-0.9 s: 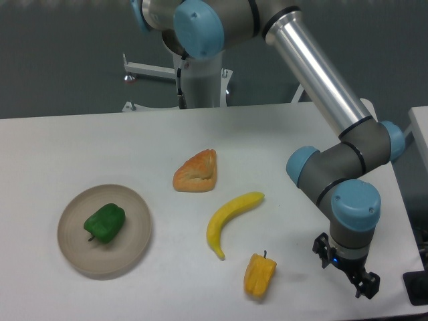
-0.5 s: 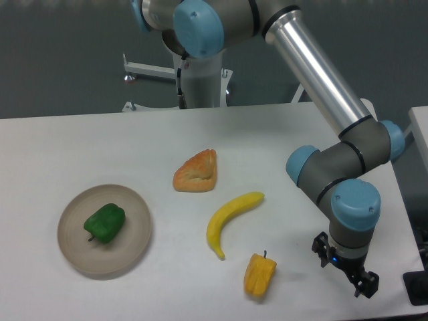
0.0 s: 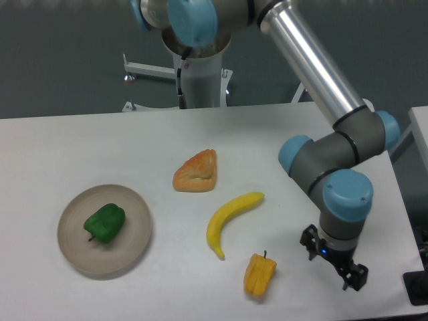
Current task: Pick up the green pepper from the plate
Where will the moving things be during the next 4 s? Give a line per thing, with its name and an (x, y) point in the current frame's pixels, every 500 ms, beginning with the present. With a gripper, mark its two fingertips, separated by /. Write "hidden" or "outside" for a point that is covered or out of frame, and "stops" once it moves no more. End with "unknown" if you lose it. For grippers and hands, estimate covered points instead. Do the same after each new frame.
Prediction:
green pepper: (105, 223) (105, 223) (105, 223) (105, 223) (105, 223) (105, 223) (105, 223) (105, 224) (136, 213)
gripper: (349, 289)/(317, 260) (305, 268)/(269, 246) (219, 237)/(185, 218) (164, 211)/(132, 194) (141, 209)/(109, 192) (129, 221)/(99, 202) (124, 226)/(94, 207) (116, 225)/(103, 217) (131, 212)/(121, 205)

